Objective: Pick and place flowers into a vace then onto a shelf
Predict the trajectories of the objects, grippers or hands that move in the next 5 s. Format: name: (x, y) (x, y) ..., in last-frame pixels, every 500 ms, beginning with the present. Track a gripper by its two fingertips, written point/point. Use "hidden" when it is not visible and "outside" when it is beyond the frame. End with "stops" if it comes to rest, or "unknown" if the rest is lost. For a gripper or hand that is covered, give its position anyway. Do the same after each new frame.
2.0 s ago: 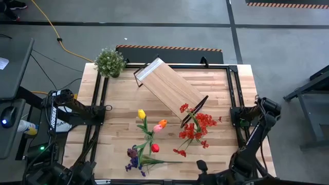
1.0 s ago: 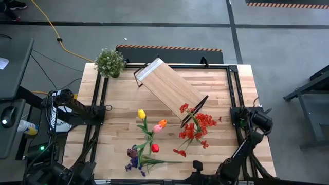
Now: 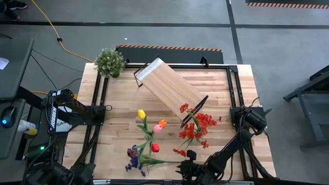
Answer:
purple flower bouquet: (146, 162) (146, 162) (146, 162) (146, 162) (146, 162) (146, 162) (146, 162) (146, 161) (145, 160) (146, 160) (153, 164)
robot's right gripper: (175, 171)/(176, 168) (174, 167)/(175, 164) (173, 167)/(174, 164) (171, 166)/(171, 163) (167, 164)/(167, 161) (164, 164)/(165, 161) (162, 164)/(163, 160) (163, 163)/(164, 160) (161, 165)/(162, 162) (162, 164)/(162, 164) (167, 168)/(167, 168)

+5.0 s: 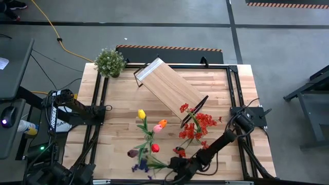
purple flower bouquet: (153, 164) (156, 164) (156, 169) (156, 177) (160, 177) (179, 147) (197, 117) (215, 88) (238, 63) (261, 39) (280, 26)
robot's left gripper: outside outside outside outside outside outside outside outside (110, 183)/outside (112, 178)/outside (112, 176)/outside
robot's right gripper: (167, 168)/(167, 168) (171, 166)/(171, 165) (171, 173)/(171, 173) outside outside (196, 153)/(196, 153) (219, 130)/(219, 130) (230, 101)/(230, 101) (235, 76)/(235, 76) (255, 59)/(255, 59) (267, 49)/(267, 49)

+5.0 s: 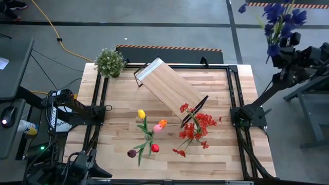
purple flower bouquet: (280, 26) (280, 28) (257, 41) (262, 60) (279, 84) (279, 102) (254, 106) (235, 119) (221, 127) (216, 134) (220, 137)
robot's right gripper: (267, 49)/(267, 49) (271, 48)/(271, 48) (256, 61)/(256, 61) (248, 76)/(248, 76) (255, 99)/(255, 99) (251, 113)/(251, 113) (235, 118)/(235, 118) (224, 129)/(224, 129) (214, 135)/(214, 135) (211, 140)/(211, 140) (212, 143)/(212, 143)

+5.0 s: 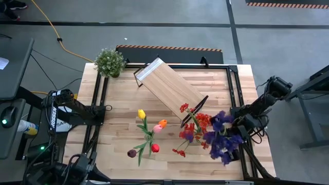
purple flower bouquet: (220, 137) (217, 137) (221, 126) (231, 117) (236, 118) (222, 121) (203, 126) (197, 128) (204, 132) (211, 134) (218, 131)
robot's left gripper: (111, 181)/outside (110, 183)/outside (110, 183)/outside (112, 178)/outside (112, 175)/(110, 184) (113, 173)/(111, 182) (113, 173)/(111, 182) (113, 174)/(111, 182) (113, 174)/(110, 182) (113, 172)/(111, 181) (133, 164)/(131, 173)
robot's right gripper: (212, 143)/(212, 143) (212, 141)/(212, 141) (216, 133)/(216, 133) (219, 125)/(219, 125) (225, 126)/(225, 126) (216, 129)/(216, 129) (201, 134)/(201, 134) (200, 137)/(200, 137) (205, 138)/(205, 138) (211, 140)/(211, 140) (216, 139)/(216, 139)

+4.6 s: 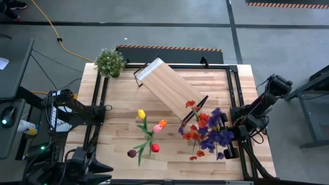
purple flower bouquet: (213, 135) (219, 130) (225, 126) (231, 121) (217, 117) (203, 113) (191, 110) (190, 110) (193, 112) (199, 116) (199, 107)
robot's left gripper: (114, 170)/(112, 178) (141, 162)/(139, 171) (174, 148)/(173, 156) (188, 127)/(187, 134) (189, 125)/(188, 133) (188, 125)/(188, 133) (188, 126)/(188, 133) (188, 128)/(188, 130) (188, 128)/(188, 130) (188, 130)/(188, 132) (186, 133)/(185, 135)
robot's right gripper: (211, 139)/(211, 139) (217, 140)/(217, 140) (218, 140)/(218, 140) (217, 133)/(217, 133) (201, 126)/(201, 126) (192, 127)/(192, 127) (187, 127)/(187, 127) (187, 128)/(187, 128) (189, 132)/(188, 130) (193, 140)/(187, 133) (192, 145)/(184, 134)

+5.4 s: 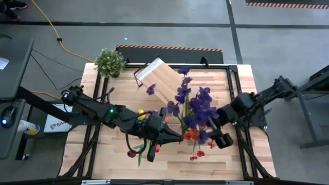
purple flower bouquet: (190, 108) (191, 108) (190, 104) (191, 103) (190, 107) (193, 131) (190, 116) (192, 116) (196, 118) (197, 121) (211, 117)
robot's left gripper: (183, 138)/(182, 140) (183, 139)/(182, 141) (183, 135)/(183, 137) (184, 134)/(184, 136) (188, 137)/(188, 139) (186, 142)/(186, 144) (186, 141)/(186, 142) (186, 142)/(186, 143) (186, 142)/(186, 144) (186, 142)/(186, 143) (186, 137)/(186, 147)
robot's right gripper: (199, 139)/(192, 128) (199, 118)/(197, 108) (192, 112)/(194, 102) (199, 112)/(202, 103) (190, 126)/(193, 116) (191, 136)/(192, 124) (195, 142)/(195, 130) (188, 142)/(187, 129) (187, 134)/(186, 124) (187, 126)/(187, 125) (196, 116)/(196, 116)

